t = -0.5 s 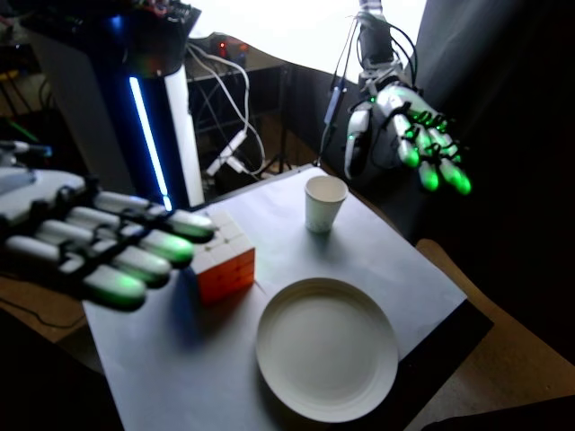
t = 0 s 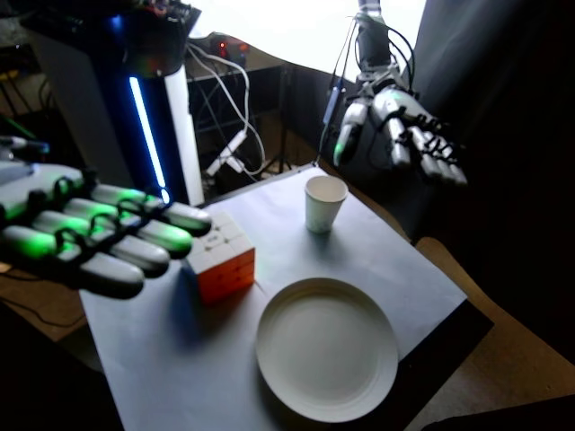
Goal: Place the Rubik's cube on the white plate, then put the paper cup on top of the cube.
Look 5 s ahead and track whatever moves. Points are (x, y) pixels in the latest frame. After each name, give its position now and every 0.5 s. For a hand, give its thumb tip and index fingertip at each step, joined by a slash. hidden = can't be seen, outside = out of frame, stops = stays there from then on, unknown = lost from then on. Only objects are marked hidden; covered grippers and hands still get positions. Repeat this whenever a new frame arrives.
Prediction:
Rubik's cube: (218, 256) (218, 256) (218, 256) (220, 257) (214, 251) (240, 243) (300, 277) (326, 305) (328, 319) stops
left robot hand: (121, 220)/(211, 222) (148, 220)/(231, 217) (174, 220)/(250, 213) (196, 232)/(266, 237) (193, 227)/(259, 228) (216, 211)/(291, 199) (279, 243)/(366, 237) (308, 274)/(396, 280) (310, 278)/(406, 288) (258, 270)/(347, 280) (194, 258)/(272, 268)
right robot hand: (339, 163)/(402, 166) (344, 159)/(411, 161) (349, 155)/(420, 155) (353, 159)/(421, 160) (354, 161)/(419, 161) (356, 161)/(420, 162) (359, 165)/(425, 166) (363, 169)/(429, 171) (363, 167)/(432, 171) (348, 162)/(417, 169) (329, 157)/(397, 167)

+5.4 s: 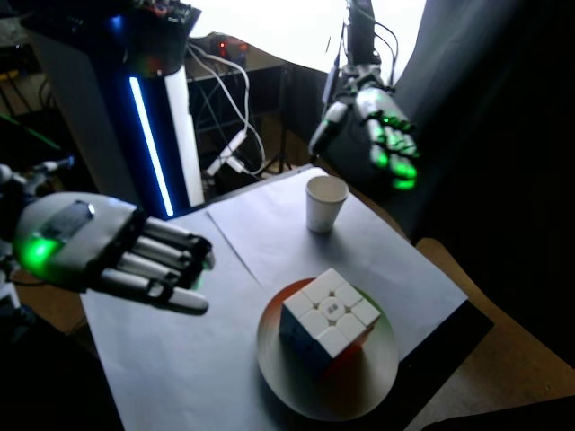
white paper cup: (325, 204) (322, 203) (318, 202) (318, 198) (327, 196) (344, 206) (360, 217) (354, 253) (350, 277) stops
left robot hand: (142, 250)/(211, 259) (141, 249)/(211, 259) (141, 249)/(211, 259) (140, 249)/(212, 260) (142, 249)/(214, 261) (146, 250)/(217, 261) (150, 250)/(220, 261) (151, 251)/(221, 261) (153, 251)/(225, 260) (153, 251)/(224, 260) (149, 243)/(224, 254)
right robot hand: (314, 154)/(381, 165) (312, 164)/(365, 185) (311, 174)/(350, 205) (311, 175)/(342, 208) (319, 172)/(351, 201) (331, 179)/(371, 215) (344, 186)/(391, 228) (338, 216)/(387, 276) (335, 240)/(377, 297) (340, 242)/(390, 312) (340, 213)/(431, 257)

